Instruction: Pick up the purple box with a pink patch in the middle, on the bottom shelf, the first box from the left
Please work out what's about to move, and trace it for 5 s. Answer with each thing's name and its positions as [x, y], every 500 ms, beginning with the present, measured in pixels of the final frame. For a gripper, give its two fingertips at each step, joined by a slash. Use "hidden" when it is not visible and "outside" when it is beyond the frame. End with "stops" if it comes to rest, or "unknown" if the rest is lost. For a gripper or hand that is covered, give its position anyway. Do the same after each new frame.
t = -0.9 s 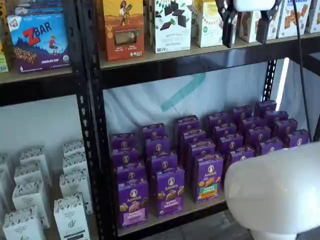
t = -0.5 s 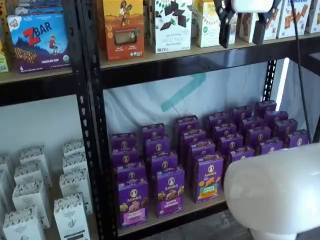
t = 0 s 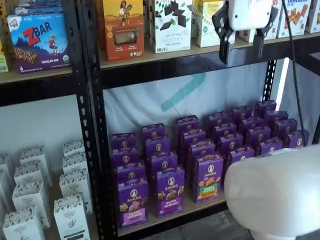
white gripper with black fingers: [225, 63]/[258, 60] [219, 83]/[250, 78] [209, 103]/[238, 97] [198, 123]/[226, 119] [191, 141]/[218, 137] [184, 157]/[211, 152] [178, 170]/[205, 165] [174, 178]/[200, 172] [170, 184]/[195, 177] [166, 188]/[191, 181] [163, 191]/[188, 184]

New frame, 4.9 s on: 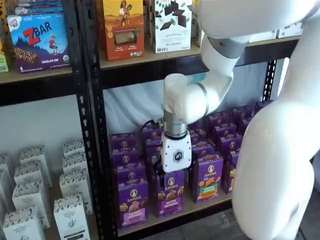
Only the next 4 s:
white gripper with black fingers: [163, 190]/[189, 184] [162, 192]/[186, 186] [159, 194]/[183, 188] [154, 194]/[178, 188] [148, 192]/[172, 185] [142, 189]/[165, 182] [137, 186]/[160, 180] [135, 184]/[157, 179] [133, 183]/[154, 178]

